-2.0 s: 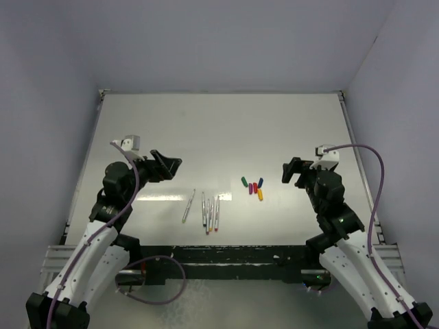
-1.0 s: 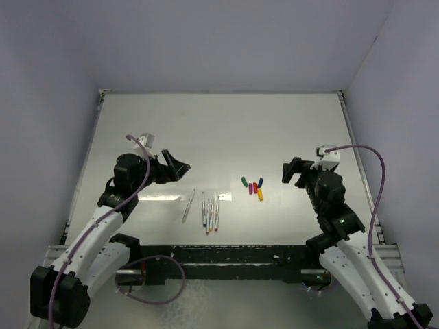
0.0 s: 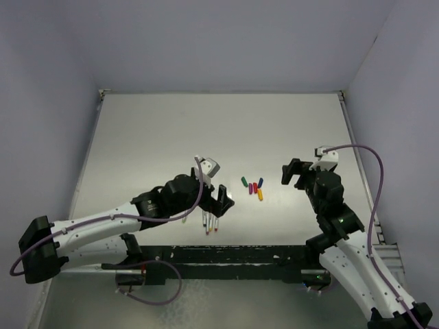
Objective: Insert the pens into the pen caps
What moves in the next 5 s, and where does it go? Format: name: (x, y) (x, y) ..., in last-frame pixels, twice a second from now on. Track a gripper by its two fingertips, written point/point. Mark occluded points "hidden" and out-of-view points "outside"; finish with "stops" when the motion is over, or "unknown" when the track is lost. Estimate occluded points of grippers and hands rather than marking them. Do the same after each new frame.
robot's left gripper: (215, 188)/(233, 202) (156, 167)/(180, 169) (149, 169)/(174, 167) (153, 162)/(175, 160) (168, 184)/(189, 184) (174, 193)/(191, 193) (178, 203)/(192, 204) (177, 209)/(191, 210) (177, 211)/(189, 212) (182, 207)/(193, 208) (185, 207)/(192, 207)

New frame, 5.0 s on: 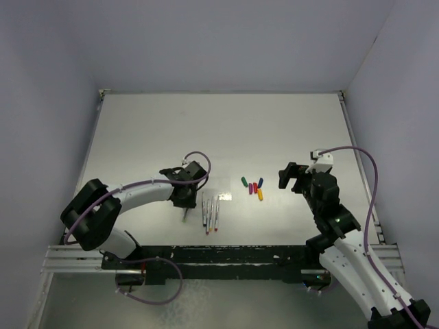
robot's left gripper: (185, 207)/(191, 207) (191, 207)/(191, 207) (189, 210)/(189, 210) (194, 204)/(194, 204) (198, 205)/(198, 205) (198, 205)/(198, 205) (197, 206)/(197, 206) (197, 207)/(197, 207) (195, 207)/(195, 207) stops
robot's right gripper: (281, 171)/(304, 172) (281, 171)/(304, 172) (276, 173)/(294, 172) (263, 177)/(276, 174) (245, 171)/(256, 167) (242, 174)/(251, 170) (240, 178)/(249, 174) (240, 180)/(247, 176) (241, 183)/(248, 179) (241, 181)/(246, 178) (242, 181)/(243, 181)

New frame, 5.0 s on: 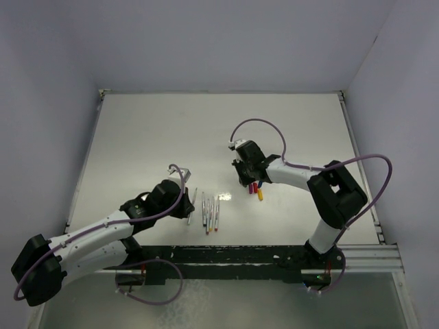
white pen with green end: (192, 206) (194, 203) (216, 192) (230, 195) (232, 189) stops
green pen cap: (244, 182) (243, 180) (239, 168) (237, 162) (237, 159) (236, 159) (234, 161) (234, 163) (234, 163) (234, 166) (234, 169)
robot's left gripper: (193, 208)/(193, 208) (196, 204)/(196, 204) (218, 193)/(218, 193) (232, 197)/(232, 197) (233, 191)/(233, 191) (233, 190)/(233, 190) (233, 191)/(233, 191) (233, 191)/(233, 191) (233, 190)/(233, 190) (233, 189)/(233, 189) (233, 187)/(233, 187)
robot's right gripper: (242, 181)/(242, 181) (242, 178)/(242, 178) (239, 166)/(239, 166) (237, 157)/(237, 157) (238, 155)/(238, 155) (237, 155)/(237, 155) (235, 157)/(235, 157) (235, 159)/(235, 159) (234, 160)/(235, 160) (234, 163)/(234, 163) (234, 167)/(234, 167)

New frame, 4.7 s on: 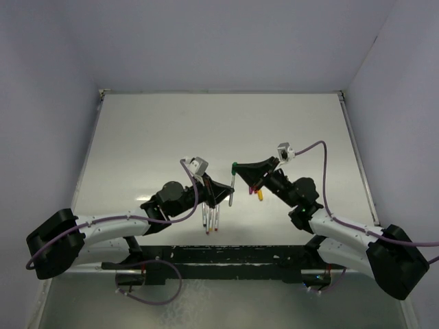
white pen with green end: (232, 186) (232, 186) (228, 188) (224, 187) (222, 181) (217, 176) (200, 172) (189, 170) (189, 172) stops
green pen cap: (234, 169) (233, 170) (229, 173) (226, 172) (222, 166) (215, 160) (199, 156) (188, 153) hidden (190, 160) (190, 160)
robot's left gripper: (233, 188)/(233, 188) (233, 186)/(233, 186) (230, 187)/(230, 187) (225, 187)/(225, 187) (219, 185)/(219, 185) (218, 177)/(218, 177) (194, 165)/(194, 165) (190, 172)/(190, 172) (189, 174)/(192, 174) (186, 173)/(192, 173) (181, 168)/(189, 168)
robot's right gripper: (234, 166)/(234, 165) (233, 168)/(233, 168) (228, 172)/(228, 172) (224, 173)/(224, 173) (220, 171)/(220, 171) (214, 164)/(220, 160) (231, 162)/(241, 158) (237, 171)/(246, 168) (237, 173)/(246, 170) (237, 175)/(246, 172) (239, 177)/(247, 175)

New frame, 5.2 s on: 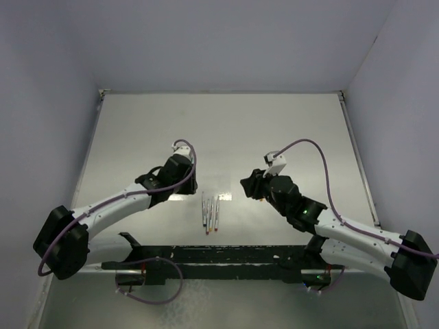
robot's left gripper: (189, 185)/(196, 185) (194, 200)/(202, 201) (197, 205)/(205, 206) (199, 207)/(207, 208) (195, 212)/(203, 213) (194, 213)/(201, 215) (196, 214)/(201, 215) (199, 213)/(204, 215) (203, 214)/(207, 215) (204, 217)/(207, 218) (204, 222)/(207, 223)
robot's right gripper: (241, 180)/(250, 178) (251, 183)/(259, 182) stops

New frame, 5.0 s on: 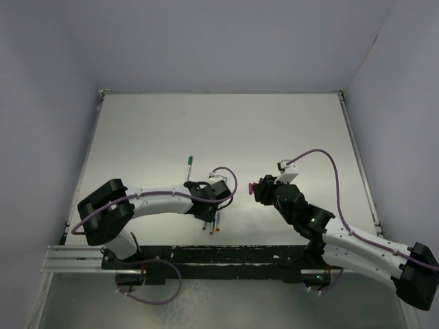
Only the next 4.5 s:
white pen with blue end: (208, 212) (206, 213) (195, 208) (201, 184) (203, 184) stops
white pen with yellow end: (217, 214) (222, 215) (227, 215) (235, 216) (244, 217) (253, 217) (258, 217) stops
white pen with red end: (219, 213) (226, 215) (237, 215) (247, 216) (256, 216) (262, 217) stops
robot's left gripper: (204, 222)/(207, 223) (206, 222)/(206, 222) (193, 212)/(193, 212) (198, 201)/(198, 201) (202, 199)/(202, 199) stops
robot's right gripper: (253, 185)/(261, 185) (255, 186)/(263, 185) (262, 184)/(270, 184) (270, 175)/(276, 176) (263, 178)/(268, 179) (268, 189)/(274, 190) (275, 198)/(281, 199) (264, 178)/(270, 179) (257, 173)/(263, 174) (258, 174)/(264, 175)

